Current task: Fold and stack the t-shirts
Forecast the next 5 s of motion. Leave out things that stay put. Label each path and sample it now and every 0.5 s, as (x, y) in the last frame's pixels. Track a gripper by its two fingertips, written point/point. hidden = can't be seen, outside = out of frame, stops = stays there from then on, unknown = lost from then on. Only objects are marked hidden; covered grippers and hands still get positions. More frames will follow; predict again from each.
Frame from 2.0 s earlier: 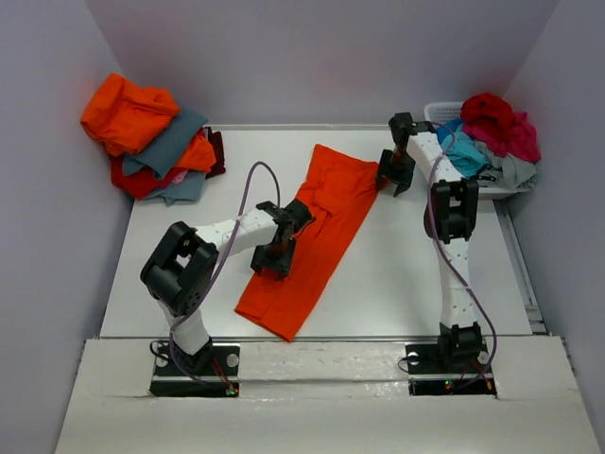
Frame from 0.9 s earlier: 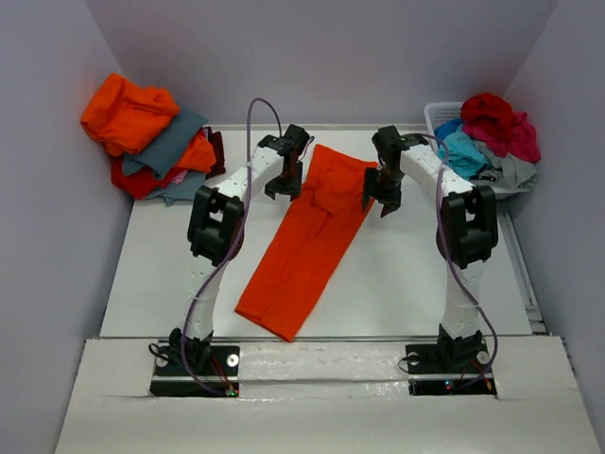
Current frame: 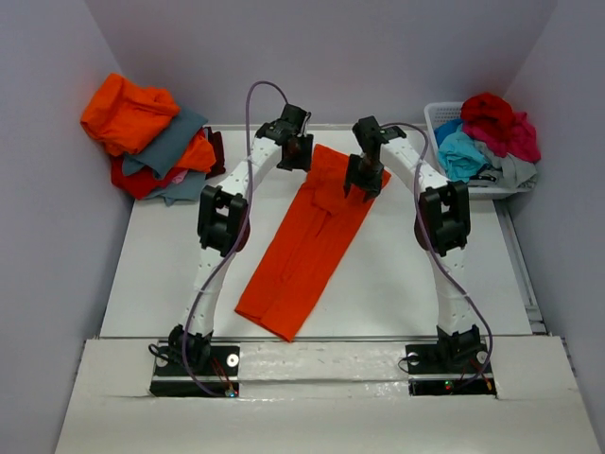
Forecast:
orange t-shirt: (310, 240) (310, 240) (309, 240) (298, 237) (289, 231) (283, 227) (281, 225) stops
robot's left gripper: (293, 169)/(308, 170) (322, 176)/(336, 178) (322, 192)/(336, 193) (302, 184)/(317, 183) (277, 179)/(291, 176) (269, 180)/(285, 176) (267, 178)/(286, 173) (265, 177)/(286, 172) (257, 162)/(284, 157) (235, 243)/(261, 235) (236, 281)/(261, 270)
robot's right gripper: (349, 196)/(365, 201) (357, 198)/(373, 203) (357, 195)/(373, 201) (354, 189)/(370, 195) (351, 191)/(368, 196) (334, 214)/(352, 217) (315, 249)/(333, 250) (316, 275)/(335, 273) (318, 275)/(337, 273) (299, 264)/(316, 265) (280, 277)/(296, 277)

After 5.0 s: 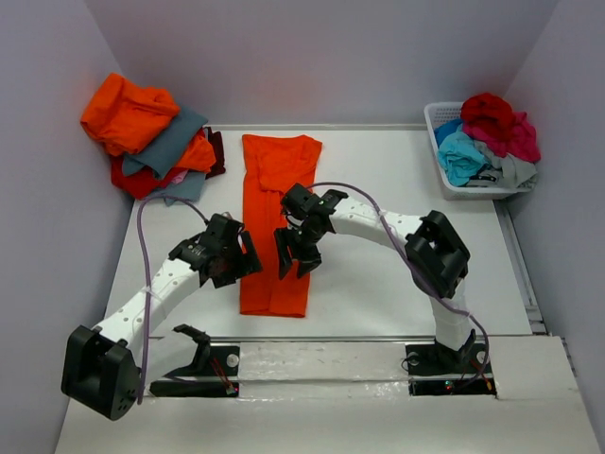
robot's left gripper: (235, 279)/(260, 268) (245, 282)/(268, 271) (255, 292)/(276, 279) (260, 296)/(280, 281) (256, 294)/(276, 278) (259, 294)/(280, 275) (252, 292)/(271, 277) (257, 297)/(262, 293) (257, 309)/(262, 303) stops
robot's right gripper: (280, 277)/(297, 277) (280, 297)/(295, 295) (284, 308)/(300, 305) (287, 311)/(300, 309) (290, 315)/(303, 313) (295, 315)/(299, 314) (295, 316)/(299, 315) (294, 315)/(299, 314) (293, 314)/(298, 313) (298, 316)/(303, 315) (304, 318)/(309, 318)

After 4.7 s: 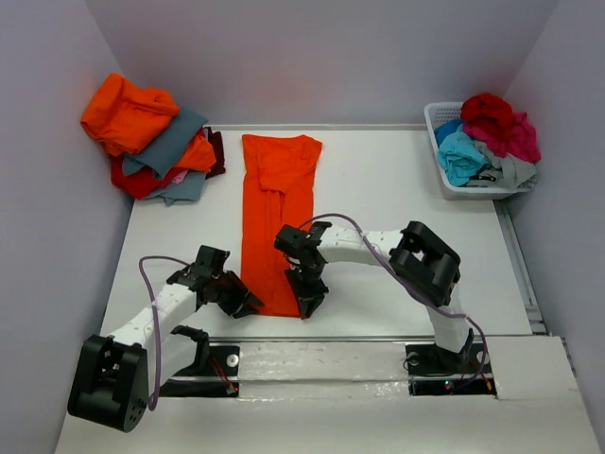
robot's left gripper: (256, 310)/(262, 303) (256, 310)/(261, 303) (256, 310)/(261, 303) (256, 310)/(261, 303) (256, 311)/(261, 303) (255, 312)/(261, 304) (255, 312)/(260, 305) (254, 314)/(258, 308) (244, 295)/(253, 284) (237, 297)/(254, 281) (237, 295)/(252, 277)
robot's right gripper: (302, 318)/(306, 317) (302, 317)/(311, 315) (288, 304)/(301, 300) (291, 309)/(300, 307) (300, 311)/(300, 311) (303, 314)/(303, 314) (306, 315)/(306, 315) (307, 316)/(308, 315) (293, 307)/(316, 301) (308, 296)/(332, 297) (301, 285)/(320, 294)

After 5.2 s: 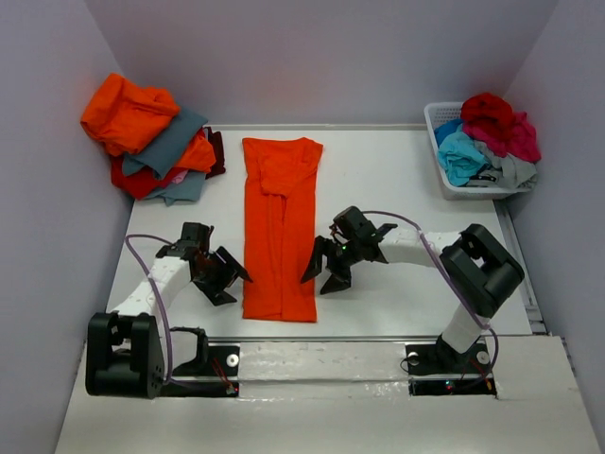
robot's left gripper: (235, 298)/(251, 281) (241, 305)/(256, 287) (246, 305)/(259, 289) (247, 304)/(260, 287) (248, 303)/(261, 287) (249, 302)/(262, 286) (251, 300)/(260, 288) (239, 293)/(252, 281) (227, 282)/(245, 273) (231, 303)/(250, 298) (239, 307)/(256, 302)
robot's right gripper: (301, 282)/(319, 292) (304, 281)/(320, 293) (305, 286)/(321, 299) (308, 292)/(324, 304) (296, 273)/(310, 279) (300, 280)/(314, 286) (304, 288)/(319, 295) (308, 275)/(327, 280) (315, 288)/(337, 290) (306, 302)/(328, 301) (299, 311)/(321, 311)

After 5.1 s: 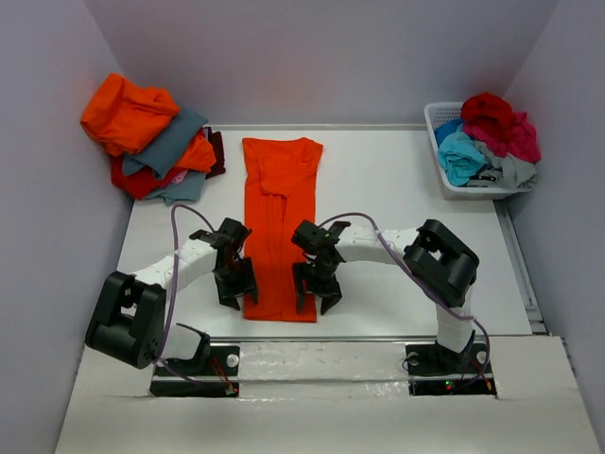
robot's left gripper: (240, 307)/(256, 302) (243, 309)/(255, 305) (245, 309)/(254, 306) (248, 309)/(253, 308) stops
robot's right gripper: (298, 311)/(321, 311) (296, 313)/(317, 315) (295, 320)/(313, 324) (297, 321)/(313, 324) (299, 319)/(314, 322) (299, 316)/(315, 321) (302, 315)/(317, 319) (298, 315)/(314, 318) (308, 304)/(324, 307) (302, 304)/(315, 307) (303, 302)/(314, 306)

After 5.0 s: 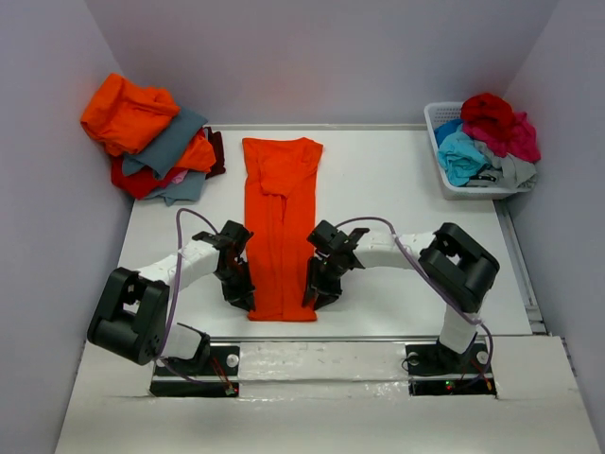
orange t-shirt: (280, 228) (280, 228) (280, 228) (281, 228) (281, 226) (281, 218) (280, 211) (280, 202) (280, 198) (280, 193) (280, 192)
robot's left gripper: (252, 309)/(254, 308) (252, 309)/(254, 309) (253, 309)/(253, 309) (253, 308)/(253, 308) (251, 303)/(251, 303) (254, 283)/(254, 283) (256, 266)/(256, 266) (251, 242)/(251, 242) (253, 226)/(253, 226) (254, 203)/(254, 203) (253, 206)/(253, 206)
robot's right gripper: (305, 303)/(315, 306) (310, 309)/(321, 311) (307, 312)/(317, 314) (315, 314)/(316, 314) (320, 305)/(321, 305) (311, 281)/(312, 281) (307, 271)/(309, 271) (310, 242)/(311, 242) (308, 218)/(309, 218) (313, 202)/(314, 202) (310, 204)/(311, 204)

